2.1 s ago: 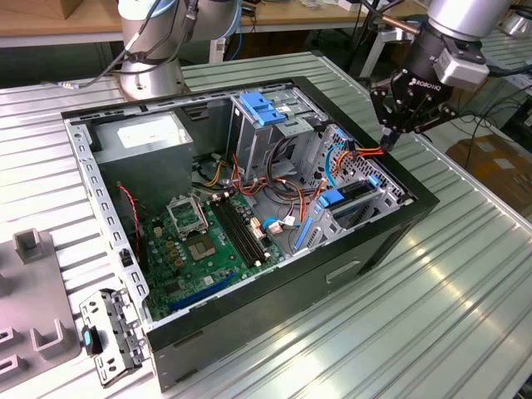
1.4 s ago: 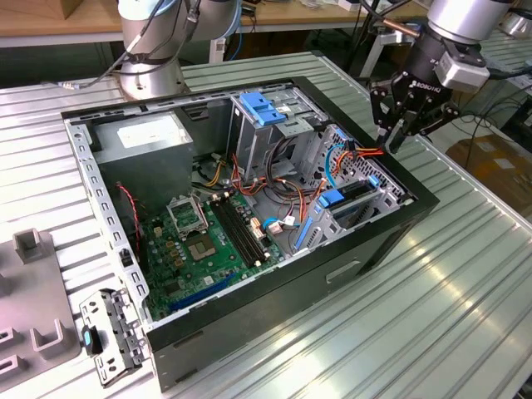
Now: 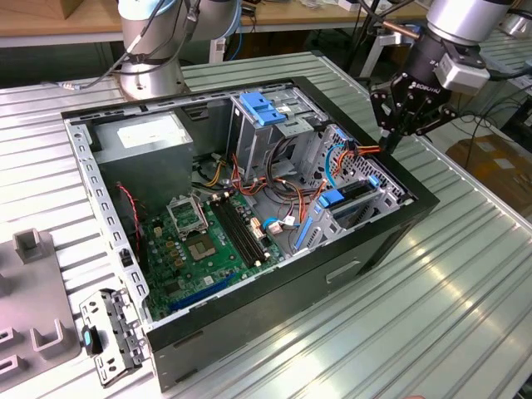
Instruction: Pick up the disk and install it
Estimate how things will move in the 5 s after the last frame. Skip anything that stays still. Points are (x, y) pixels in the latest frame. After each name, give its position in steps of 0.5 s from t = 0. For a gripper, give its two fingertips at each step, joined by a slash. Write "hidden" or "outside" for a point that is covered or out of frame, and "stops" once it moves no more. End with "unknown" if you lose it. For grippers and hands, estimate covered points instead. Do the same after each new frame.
gripper: (383, 147)/(388, 148) (382, 147)/(387, 148) (381, 147)/(386, 148) (379, 148)/(383, 149) (377, 149)/(382, 150) (377, 148)/(382, 150) (377, 148)/(381, 150) (376, 148)/(380, 151) (370, 151)/(374, 153) stops

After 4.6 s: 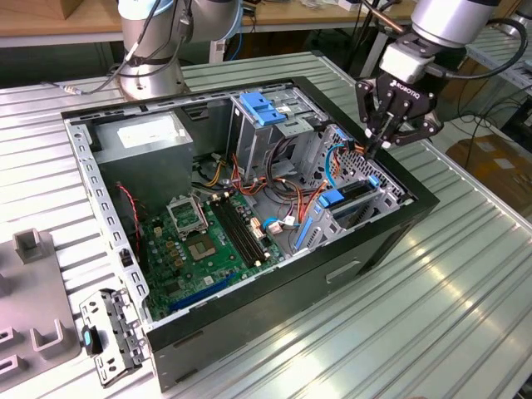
red and orange power cable: (347, 153) (346, 154) (345, 155) (345, 156) (346, 158) (345, 161) (344, 164) stops
gripper: (369, 151)/(373, 153) (367, 151)/(371, 154) (364, 153)/(368, 156) (364, 154)/(367, 157) (366, 159)/(370, 162) (364, 165)/(367, 168) (362, 169)/(366, 172) (359, 173)/(362, 176) stops

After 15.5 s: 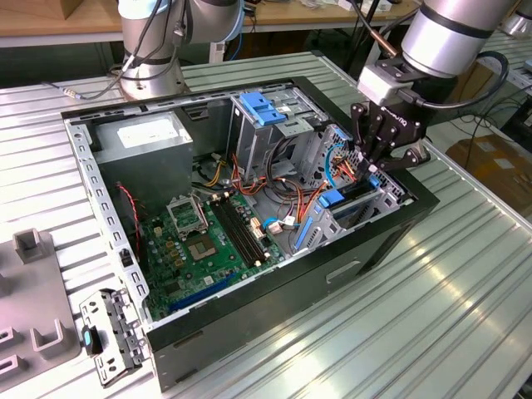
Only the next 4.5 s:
gripper: (362, 175)/(363, 175) (358, 177)/(358, 177) (358, 176)/(359, 176) (364, 161)/(364, 161) (365, 148)/(365, 148) (357, 139)/(358, 140) (353, 135)/(353, 135) (352, 138)/(355, 141) (350, 141)/(357, 146) (348, 146)/(354, 151)

